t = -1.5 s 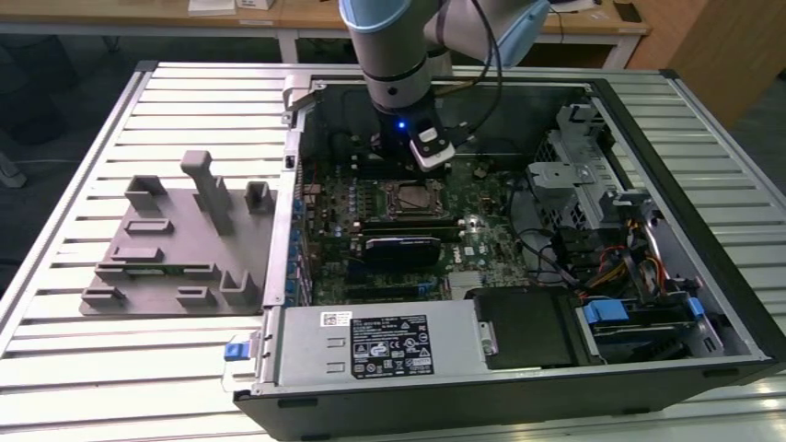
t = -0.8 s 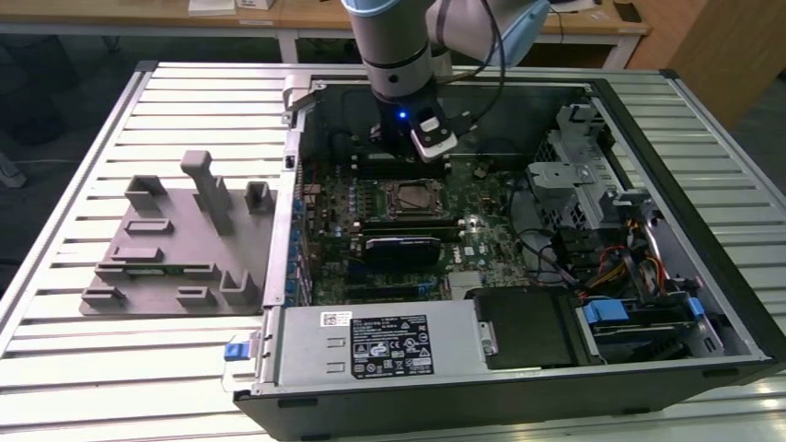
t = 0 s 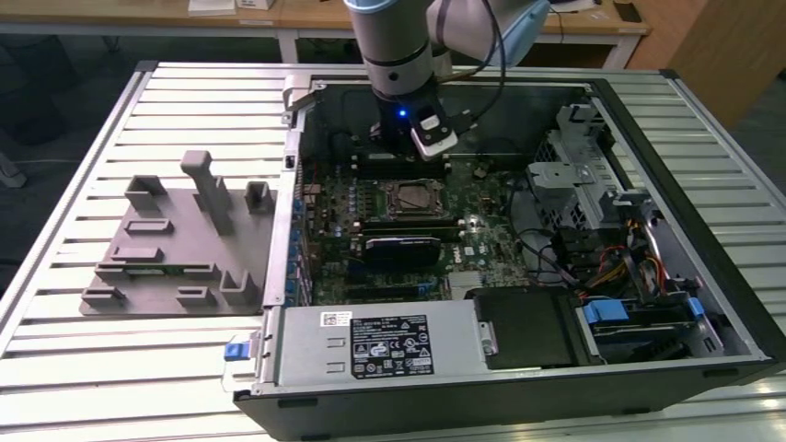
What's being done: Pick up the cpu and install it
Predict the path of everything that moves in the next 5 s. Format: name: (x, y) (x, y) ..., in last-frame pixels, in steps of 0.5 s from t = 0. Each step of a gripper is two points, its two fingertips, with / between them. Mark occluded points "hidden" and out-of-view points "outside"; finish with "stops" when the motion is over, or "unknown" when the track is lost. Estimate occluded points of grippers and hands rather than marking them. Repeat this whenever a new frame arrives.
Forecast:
gripper: (419, 172)/(419, 172) (418, 175)/(417, 175) (417, 179)/(417, 179) (412, 183)/(412, 183) (410, 186)/(409, 186) (410, 190)/(410, 190) (411, 194)/(410, 194) (411, 196)/(410, 196) (411, 196)/(410, 196) (411, 193)/(411, 193) (412, 189)/(412, 189)

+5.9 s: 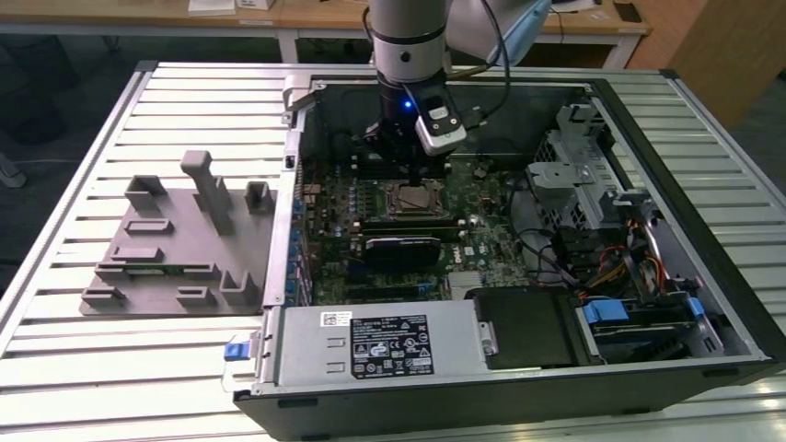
gripper: (412, 187)/(412, 187) (412, 187)/(412, 187) (412, 189)/(412, 189) (412, 194)/(412, 194) (412, 198)/(412, 198) (413, 201)/(412, 201) (414, 204)/(413, 204) (416, 206)/(415, 206) stops

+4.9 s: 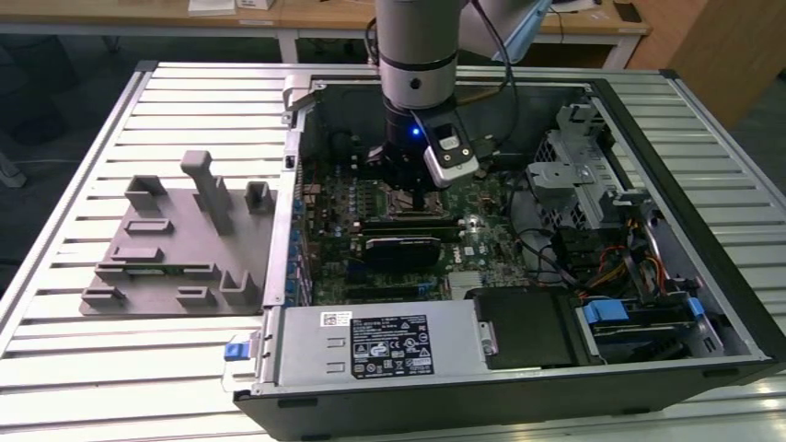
gripper: (415, 212)/(415, 212) (411, 214)/(411, 214) (407, 215)/(406, 215) (403, 217)/(403, 217) (403, 217)/(403, 217) (401, 219)/(401, 219) (400, 220)/(399, 220) (399, 219)/(398, 219) stops

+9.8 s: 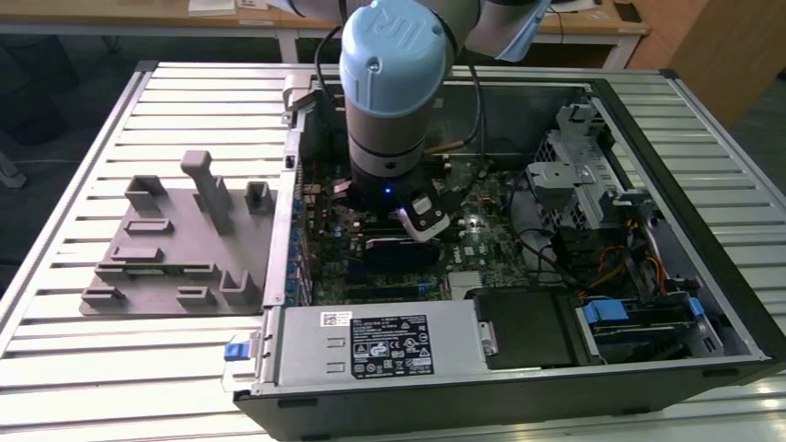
gripper: (380, 219)/(379, 219) (380, 220)/(379, 220) (380, 218)/(379, 218) (380, 212)/(380, 212) (380, 207)/(380, 207) (382, 211)/(382, 211) (388, 211)/(388, 211) (393, 210)/(393, 210) (397, 208)/(397, 208) (401, 205)/(401, 205) (407, 203)/(406, 203)

